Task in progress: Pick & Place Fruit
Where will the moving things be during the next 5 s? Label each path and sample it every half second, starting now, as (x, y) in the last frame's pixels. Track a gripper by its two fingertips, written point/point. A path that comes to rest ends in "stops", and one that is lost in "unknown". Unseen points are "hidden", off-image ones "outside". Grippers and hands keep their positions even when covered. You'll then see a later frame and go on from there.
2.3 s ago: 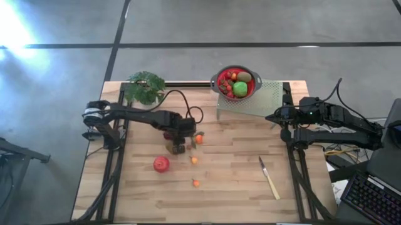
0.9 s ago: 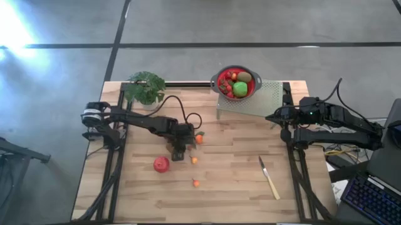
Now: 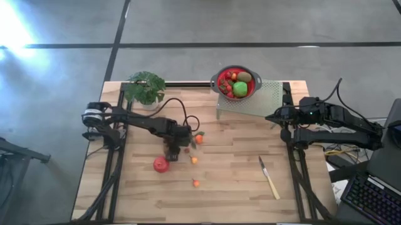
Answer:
dark red lychee: hidden hidden hidden hidden hidden hidden (208, 140) (216, 134) (226, 114) (229, 92) (229, 81)
robot's left gripper: (178, 147)/(178, 153) (177, 147)/(177, 154) (179, 146)/(179, 150) (180, 147)/(180, 149) (181, 148)/(181, 148) (186, 147)/(186, 147) (200, 141)/(200, 142) (214, 134)/(214, 134) (225, 115)/(225, 115) (226, 90)/(227, 91) (226, 81)/(226, 81)

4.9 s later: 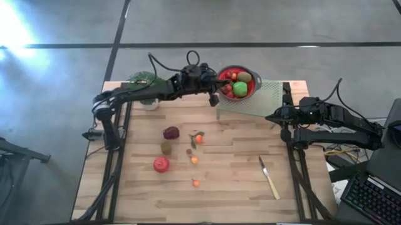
robot's left gripper: (226, 82)/(226, 82) (224, 80)/(224, 80) (223, 81)/(223, 81) (222, 78)/(224, 83) (222, 80)/(224, 85) (219, 93)/(220, 99) (214, 113)/(213, 119) (197, 136)/(195, 141) (194, 153)/(192, 157) stops

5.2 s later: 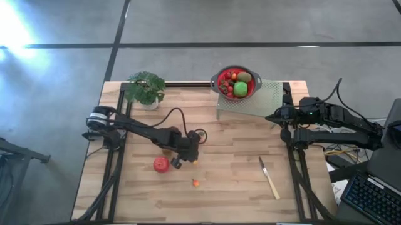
robot's left gripper: (195, 152)/(192, 156) (192, 154)/(191, 155) (192, 155)/(192, 155) (192, 155)/(192, 155) (206, 147)/(205, 148) (226, 131)/(226, 132) (232, 107)/(232, 107) (229, 93)/(229, 94) (231, 88)/(231, 89) stops

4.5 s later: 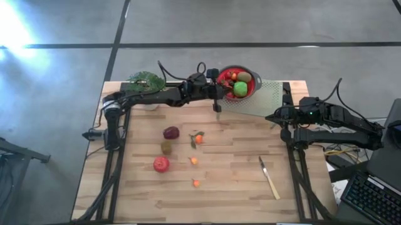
robot's left gripper: (233, 88)/(233, 88) (232, 86)/(232, 88) (231, 81)/(232, 86) (227, 102)/(226, 108) (213, 117)/(211, 122) (200, 131)/(198, 135) (188, 147)/(186, 151) (188, 155)/(186, 160) (191, 154)/(189, 159) (191, 156)/(190, 160) (190, 158)/(190, 160)

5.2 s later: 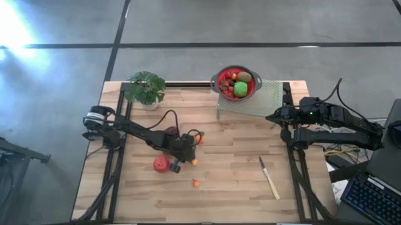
yellow-orange cherry: (194, 162) (197, 161) (207, 156) (220, 137) (229, 103) (228, 83) (230, 87) (234, 93) stops
robot's left gripper: (190, 159)/(190, 159) (192, 158)/(192, 158) (202, 156)/(202, 156) (216, 140)/(216, 140) (226, 98)/(226, 98) (222, 82)/(222, 82) (223, 85)/(223, 85) (223, 83)/(223, 85) (221, 80)/(222, 86) (222, 107)/(221, 115) (214, 148)/(210, 155)

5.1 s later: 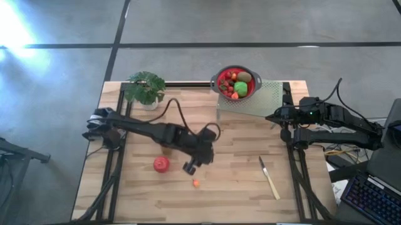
orange-pink cherry: (196, 183) (196, 183) hidden hidden hidden hidden hidden hidden hidden (239, 157) (244, 119)
robot's left gripper: (213, 153)/(209, 161) (211, 170)/(204, 180) (204, 178)/(197, 187) (200, 179)/(193, 188) (199, 179)/(193, 188) (200, 180)/(193, 188) (200, 181)/(196, 188) (200, 183)/(197, 187) (214, 174)/(211, 179) (241, 153)/(240, 160) (246, 117)/(246, 123)

